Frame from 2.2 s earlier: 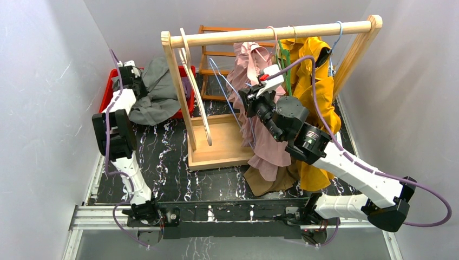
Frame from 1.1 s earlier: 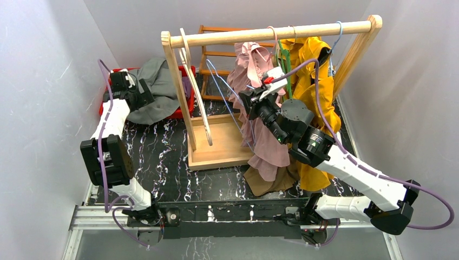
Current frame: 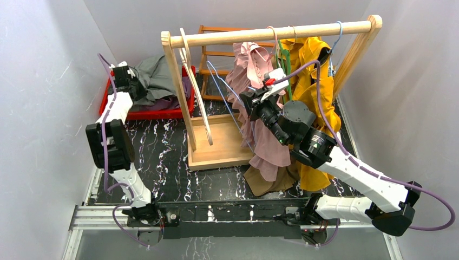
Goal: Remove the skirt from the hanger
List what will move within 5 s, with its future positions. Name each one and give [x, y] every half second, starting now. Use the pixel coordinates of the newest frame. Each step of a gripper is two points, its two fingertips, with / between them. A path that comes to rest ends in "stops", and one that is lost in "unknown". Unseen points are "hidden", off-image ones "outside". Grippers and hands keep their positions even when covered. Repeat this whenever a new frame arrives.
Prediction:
grey garment: [149, 82] [147, 85] [147, 87] [147, 88] [145, 90] stops
light blue wire hanger: [235, 103] [233, 104] [232, 105] [232, 105] [230, 105] [230, 104] [230, 102] [228, 97] [225, 88] [223, 94] [223, 106]
robot's left gripper: [144, 94]/[145, 93] [143, 103]/[151, 98] [127, 82]/[146, 74] [139, 76]/[156, 71] [146, 82]/[147, 82] [144, 98]/[145, 97] [132, 96]/[150, 89] [130, 92]/[148, 82] [145, 100]/[164, 93] [164, 123]/[178, 119] [202, 141]/[209, 143]
robot's right gripper: [241, 92]/[241, 92] [239, 93]/[239, 93] [237, 93]/[237, 93] [237, 93]/[237, 93] [233, 94]/[233, 94] [232, 93]/[232, 93] [232, 88]/[232, 88] [234, 82]/[234, 82] [233, 65]/[233, 65] [227, 74]/[227, 74] [230, 86]/[230, 86]

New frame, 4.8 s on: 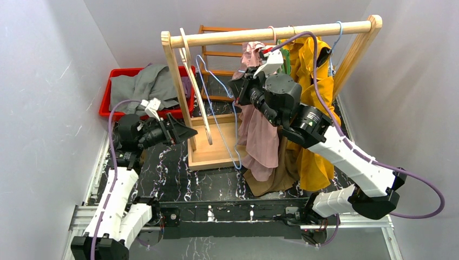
light blue wire hanger: [223, 105] [223, 110] [222, 113] [221, 113] [219, 113] [221, 110] [226, 92] [219, 69] [207, 70] [212, 76] [220, 82]
robot's left gripper: [188, 133]/[197, 131] [220, 147]/[225, 147] [236, 147]/[236, 147] [235, 142]/[235, 142] [232, 140]/[232, 140] [230, 144]/[231, 142] [200, 143]/[215, 141] [187, 146]/[205, 144] stops
robot's right gripper: [229, 82]/[229, 82] [229, 86]/[229, 86] [228, 92]/[229, 92] [221, 110]/[225, 109] [223, 121]/[229, 120] [228, 122]/[228, 122] [238, 103]/[238, 103] [219, 88]/[219, 88] [210, 90]/[210, 90] [229, 102]/[248, 92] [257, 98]/[277, 89]

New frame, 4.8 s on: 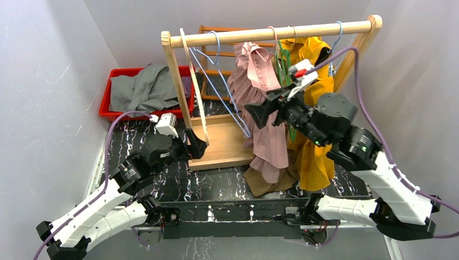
pink pleated skirt: [261, 111] [259, 111] [256, 112] [252, 112] [250, 110] [263, 133] [267, 164] [266, 177] [258, 178] [251, 179] [251, 181]
pink wire hanger: [264, 75] [264, 76] [263, 77] [260, 77] [255, 75] [260, 100] [255, 136] [249, 152] [244, 154] [239, 153] [238, 153]
robot's left gripper: [186, 144]/[207, 143] [184, 144]/[205, 143] [181, 144]/[202, 143] [180, 145]/[201, 145] [182, 146]/[203, 145] [186, 146]/[207, 145] [209, 151]/[224, 148] [218, 146]/[228, 143] [219, 145]/[219, 144] [221, 144]/[222, 144] [215, 143]/[215, 143]
robot's right gripper: [245, 104]/[265, 92] [258, 92]/[277, 86] [253, 82]/[265, 80] [257, 67]/[261, 67] [250, 62]/[250, 62] [263, 101]/[263, 101] [251, 141]/[251, 141] [245, 151]/[245, 151] [238, 155]/[238, 155] [226, 148]/[228, 145] [226, 148]/[226, 148]

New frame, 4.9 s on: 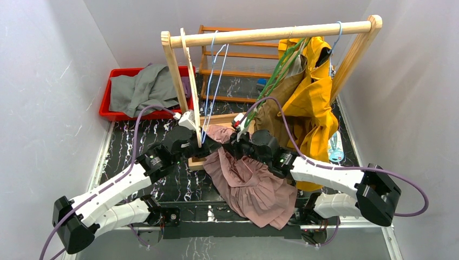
pink pleated skirt: [251, 181] [253, 178] [255, 177] [256, 178] [255, 177] [255, 178] [253, 179] [241, 176] [212, 165] [183, 154] [155, 143]
pink wire hanger: [237, 153] [240, 152] [242, 151] [242, 150] [240, 151] [239, 149] [242, 143] [250, 135] [252, 135] [255, 134] [257, 133]
robot's left gripper: [220, 144]/[221, 144] [203, 133]/[204, 133] [196, 131]/[197, 131] [208, 134]/[208, 134] [200, 136]/[201, 136] [202, 139]/[203, 139] [215, 144]/[215, 145] [216, 149]/[216, 149] [206, 138]/[207, 138] [176, 138]/[177, 138] [148, 131]/[149, 130]
robot's right gripper: [222, 144]/[222, 144] [235, 152]/[235, 152] [244, 149]/[244, 149] [240, 151]/[240, 151] [234, 147]/[234, 147] [242, 148]/[242, 148] [235, 127]/[235, 127] [242, 109]/[242, 109] [242, 94]/[242, 94] [249, 94]/[249, 94] [245, 100]/[245, 100]

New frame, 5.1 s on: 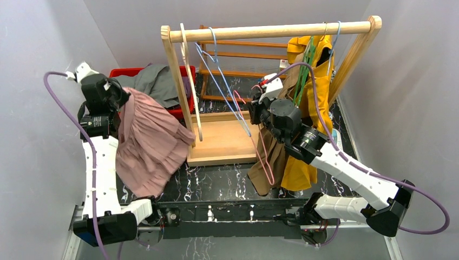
pink pleated skirt: [150, 141] [143, 75] [160, 49] [150, 63] [148, 79] [150, 88] [150, 90] [151, 90] stops
pink wire hanger: [257, 133] [259, 132] [257, 128] [256, 128] [256, 128] [257, 128] [261, 128] [263, 129] [265, 130] [266, 128] [269, 123]
robot's left gripper: [121, 90]/[122, 89] [117, 15]/[117, 14] outside [122, 9]/[122, 9] [120, 41]/[121, 40] [142, 85]/[143, 85] [121, 75]/[136, 64] [154, 94]/[164, 90] [149, 105]/[155, 102] [149, 107]/[158, 102] [139, 99]/[156, 88]
robot's right gripper: [247, 102]/[247, 102] [250, 102]/[250, 102] [250, 96]/[250, 96] [249, 96]/[249, 96] [249, 96]/[249, 96] [252, 96]/[252, 96] [255, 95]/[255, 95] [258, 95]/[258, 95] [260, 96]/[260, 96] [258, 95]/[258, 95] [260, 88]/[260, 88]

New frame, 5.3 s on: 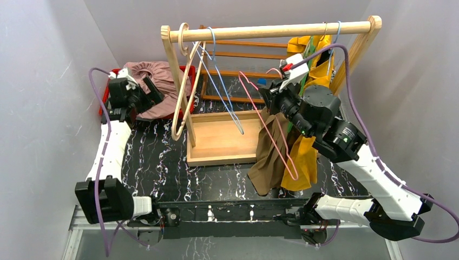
pink wire hanger: [273, 121] [270, 109] [265, 104] [258, 132] [252, 141] [249, 140] [246, 137] [247, 131] [249, 105] [249, 70] [235, 67]
robot's left gripper: [146, 105]/[163, 95] [168, 130]/[184, 124] [185, 142]/[195, 142] [221, 149]/[226, 150] [235, 147]/[238, 142] [241, 132]/[241, 131] [237, 128]/[237, 127] [237, 129]/[237, 127] [210, 145]/[214, 137] [179, 143]/[197, 135] [166, 140]/[187, 133]
robot's right gripper: [260, 87]/[260, 87] [260, 59]/[260, 59] [258, 70]/[258, 70] [243, 105]/[243, 105] [239, 111]/[239, 111] [237, 111]/[237, 111] [238, 128]/[246, 125] [248, 133]/[248, 133] [258, 113]/[258, 113] [258, 93]/[258, 93] [241, 68]/[241, 68]

